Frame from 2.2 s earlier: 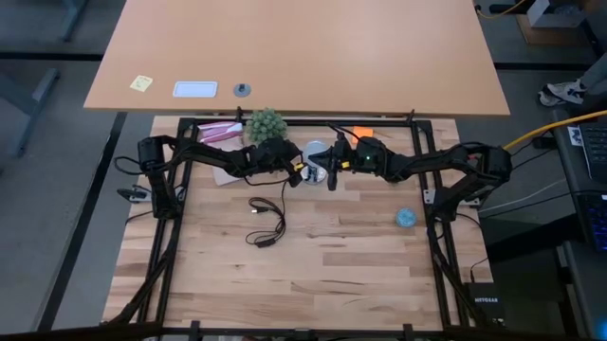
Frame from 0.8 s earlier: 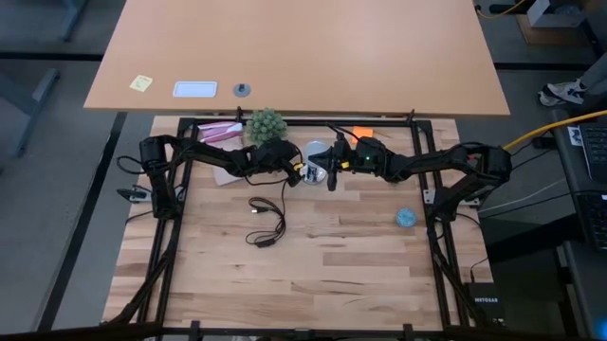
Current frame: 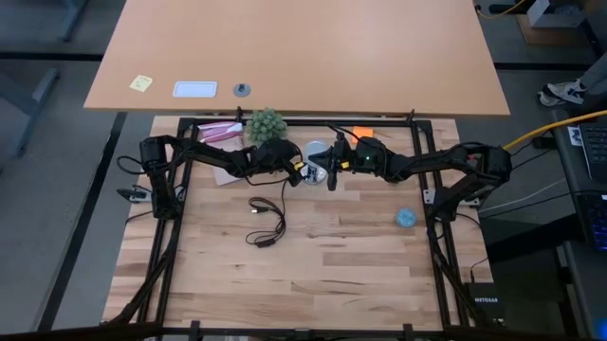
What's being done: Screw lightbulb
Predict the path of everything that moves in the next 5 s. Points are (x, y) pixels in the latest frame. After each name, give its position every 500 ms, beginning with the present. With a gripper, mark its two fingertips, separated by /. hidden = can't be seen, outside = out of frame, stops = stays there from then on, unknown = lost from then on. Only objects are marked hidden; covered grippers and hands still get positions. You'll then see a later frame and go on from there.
robot's left gripper: (301, 155)/(306, 164) (302, 156)/(307, 165) (303, 155)/(308, 164) (303, 154)/(309, 163) (302, 160)/(308, 169) (307, 159)/(312, 168) (306, 159)/(312, 168) (308, 156)/(313, 166) (311, 153)/(316, 164) (306, 163)/(310, 174) (309, 165)/(312, 175)

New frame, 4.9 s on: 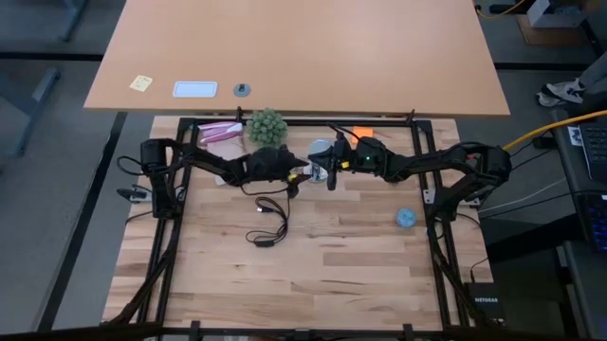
robot's left gripper: (309, 166)/(312, 177) (314, 166)/(316, 174) (314, 162)/(317, 171) (313, 163)/(316, 170) (310, 154)/(313, 162) (319, 157)/(321, 166) (325, 155)/(327, 165) (325, 157)/(327, 163) (325, 153)/(326, 159) (316, 154)/(318, 160) (319, 159)/(321, 166)
robot's right gripper: (309, 157)/(309, 157) (309, 158)/(309, 157) (309, 157)/(309, 156) (309, 157)/(309, 156) (309, 157)/(309, 156) (309, 157)/(309, 156) (309, 158)/(309, 157) (310, 162)/(311, 161) (311, 156)/(312, 155) (322, 164)/(322, 163) (323, 173)/(323, 172)

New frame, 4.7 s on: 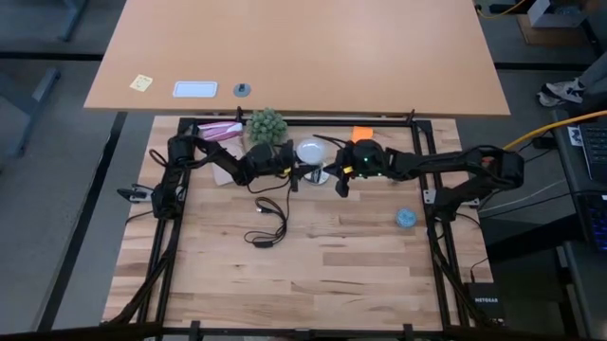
robot's right gripper: (323, 169)/(324, 168) (323, 174)/(323, 173) (324, 176)/(324, 175) (325, 174)/(325, 173) (327, 163)/(328, 162) (321, 156)/(322, 155) (321, 160)/(322, 159) (327, 163)/(327, 163) (330, 168)/(330, 167) (334, 167)/(334, 166) (327, 169)/(327, 168)

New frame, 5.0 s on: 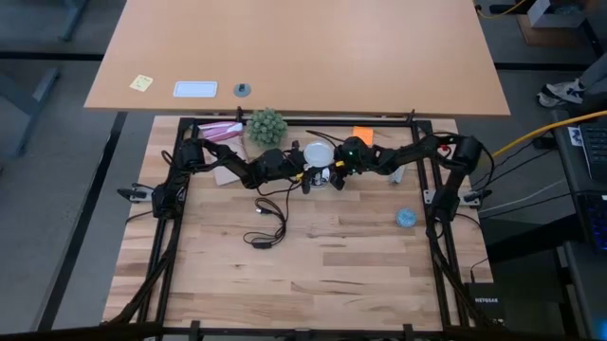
white light bulb: (319, 156) (323, 156) (321, 156) (318, 160) (325, 185) (371, 221) (401, 232) stops
robot's left gripper: (323, 163)/(325, 170) (322, 161)/(324, 168) (322, 161)/(324, 168) (322, 160)/(325, 167) (323, 160)/(325, 167) (324, 155)/(326, 162) (327, 160)/(328, 167) (320, 182)/(315, 187) (299, 168)/(301, 173) (284, 172)/(288, 178) (284, 183)/(288, 188)
robot's right gripper: (327, 169)/(327, 168) (327, 177)/(327, 177) (329, 168)/(329, 168) (328, 150)/(329, 150) (315, 160)/(316, 159) (322, 155)/(322, 154) (352, 176)/(352, 175) (363, 187)/(363, 186) (357, 182)/(357, 181) (330, 182)/(330, 181) (323, 184)/(324, 183)

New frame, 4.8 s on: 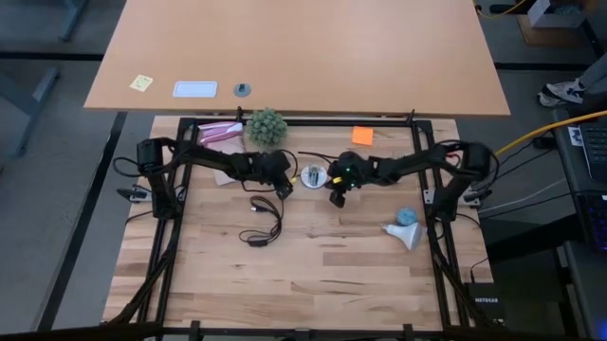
round white lamp socket: (314, 176) (310, 175) (307, 174) (307, 174) (308, 176) (311, 183) (312, 188) (313, 194) stops
black coiled power cord: (263, 219) (305, 231) (333, 235) (340, 234) (340, 235) (342, 241) (350, 245) (365, 234) (371, 228) stops
robot's left gripper: (282, 177)/(286, 183) (301, 195)/(305, 201) (306, 186)/(309, 193) (288, 158)/(293, 164) (295, 151)/(300, 156) (298, 166)/(302, 172) (296, 177)/(300, 183) (295, 194)/(298, 201) (299, 185)/(302, 192) (333, 201)/(332, 211) (369, 195)/(369, 204)
robot's right gripper: (324, 186)/(325, 185) (321, 174)/(322, 173) (321, 174)/(321, 173) (317, 198)/(316, 197) (316, 209)/(316, 209) (324, 202)/(324, 201) (324, 193)/(325, 192) (324, 186)/(324, 185) (327, 176)/(328, 175) (347, 166)/(347, 165) (363, 163)/(363, 162)

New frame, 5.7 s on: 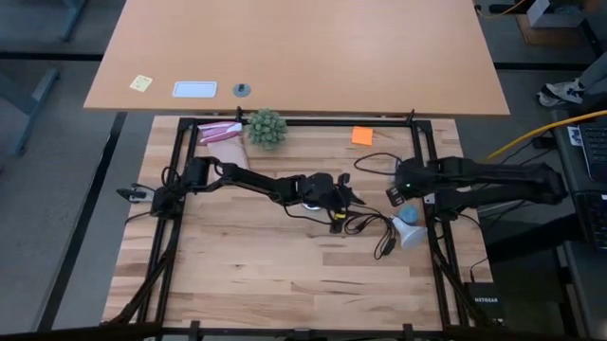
white light bulb: (409, 233) (409, 233) (409, 233) (407, 236) (400, 243) (391, 248) (391, 249) (391, 249) (388, 253) (382, 257) (367, 259)
black coiled power cord: (371, 228) (371, 228) (371, 228) (369, 230) (365, 235) (360, 240) (360, 240) (360, 240) (358, 241) (353, 243) (339, 248)
robot's left gripper: (364, 203)/(363, 212) (358, 208)/(357, 216) (356, 211)/(355, 219) (356, 214)/(354, 223) (355, 214)/(354, 223) (357, 226)/(354, 234) stops
robot's right gripper: (400, 191)/(401, 190) (401, 208)/(402, 208) (403, 218)/(404, 218) (405, 225)/(406, 225) (384, 231)/(385, 230) (372, 221)/(373, 221) (405, 215)/(406, 215) (417, 233)/(418, 232) (410, 252)/(410, 251) (385, 252)/(386, 252) (363, 253)/(364, 253)

